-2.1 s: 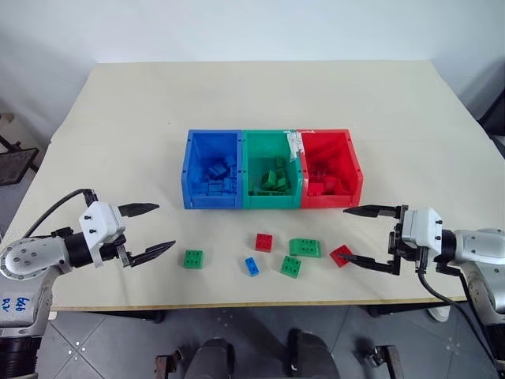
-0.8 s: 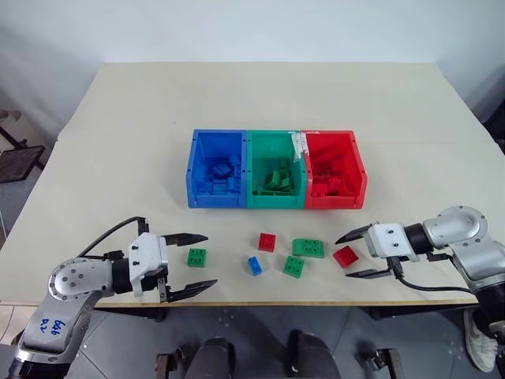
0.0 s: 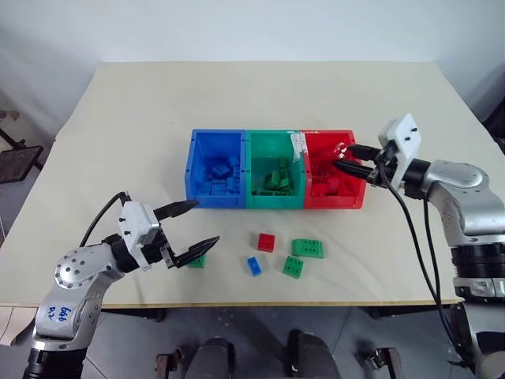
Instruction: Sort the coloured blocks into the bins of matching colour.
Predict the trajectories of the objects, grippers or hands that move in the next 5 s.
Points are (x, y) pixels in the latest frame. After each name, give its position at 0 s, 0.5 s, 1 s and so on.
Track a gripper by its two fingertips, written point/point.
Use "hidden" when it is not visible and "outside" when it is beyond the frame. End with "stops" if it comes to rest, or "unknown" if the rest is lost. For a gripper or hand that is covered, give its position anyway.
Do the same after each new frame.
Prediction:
red square block: (339, 153) (329, 159) (321, 168) (321, 168) (321, 168) hidden (321, 168) stops
long rounded green block: (306, 248) (306, 248) (306, 248) (306, 247) (307, 245) (279, 147) (270, 170) (267, 167) stops
green square block: (292, 267) (292, 267) (292, 267) (292, 267) (292, 267) (292, 267) (292, 267) (292, 267) (292, 267) (288, 241) (276, 195)
left gripper: (199, 202)/(220, 237) (213, 217)/(225, 255) (229, 234)/(234, 277) (223, 238)/(229, 280) (220, 232)/(229, 274) (183, 215)/(204, 249) (180, 212)/(203, 245) (200, 228)/(213, 267) (214, 244)/(220, 287) (213, 238)/(221, 280) (196, 218)/(214, 254)
right gripper: (346, 147)/(331, 162) (367, 184)/(354, 210) (379, 225)/(371, 263) (330, 230)/(327, 263) (309, 237)/(305, 254) (287, 141)/(275, 159) (289, 146)/(275, 178) (297, 194)/(289, 230) (295, 233)/(290, 269) (289, 227)/(283, 252) (282, 176)/(270, 198)

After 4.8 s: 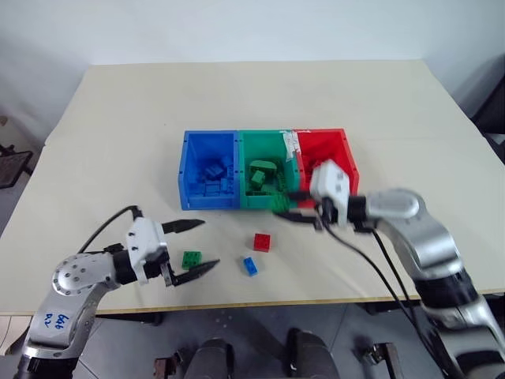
green square block: (279, 203) (271, 182) (274, 177) stops
red square block: (264, 242) (264, 242) (264, 242) (264, 242) (256, 240) (253, 239) (265, 221) (292, 179) (321, 167) (331, 169) (332, 169)
left gripper: (205, 222)/(220, 260) (182, 213)/(204, 245) (212, 225)/(225, 263) (214, 228)/(224, 267) (205, 230)/(217, 269) (200, 230)/(212, 269) (200, 224)/(215, 263) (204, 211)/(223, 248) (209, 200)/(229, 236) (206, 217)/(217, 256) (200, 233)/(208, 273)
right gripper: (284, 195)/(273, 212) (280, 146)/(264, 177) (343, 204)/(335, 240) (301, 210)/(296, 245) (266, 220)/(265, 241) (256, 220)/(254, 242) (267, 204)/(261, 229) (296, 167)/(286, 186) (325, 140)/(309, 161) (336, 185)/(327, 220) (301, 231)/(303, 273)

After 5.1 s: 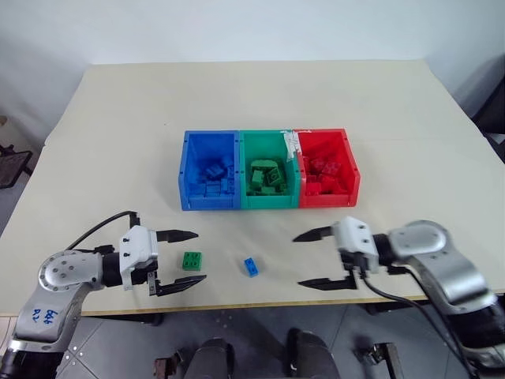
small blue block: (252, 267) (252, 267) (252, 267) (252, 267) (255, 254) (243, 211) (221, 181) (212, 170) stops
green square block: (193, 260) (193, 260) (193, 260) hidden hidden (193, 260) (193, 260) (194, 260) (195, 260) (196, 261) (238, 180)
left gripper: (199, 235)/(207, 276) (181, 234)/(194, 272) (203, 238)/(211, 280) (251, 248)/(259, 284) (256, 239)/(262, 264) (239, 202)/(248, 222) (198, 175)/(216, 203) (169, 185)/(186, 217) (182, 216)/(192, 241) (195, 247)/(199, 266) (237, 173)/(248, 189)
right gripper: (292, 240)/(297, 283) (246, 245)/(251, 283) (297, 231)/(301, 276) (353, 242)/(350, 293) (356, 238)/(349, 287) (356, 217)/(341, 263) (348, 206)/(332, 249) (332, 209)/(322, 253) (330, 221)/(324, 264) (329, 232)/(326, 276) (373, 211)/(348, 242)

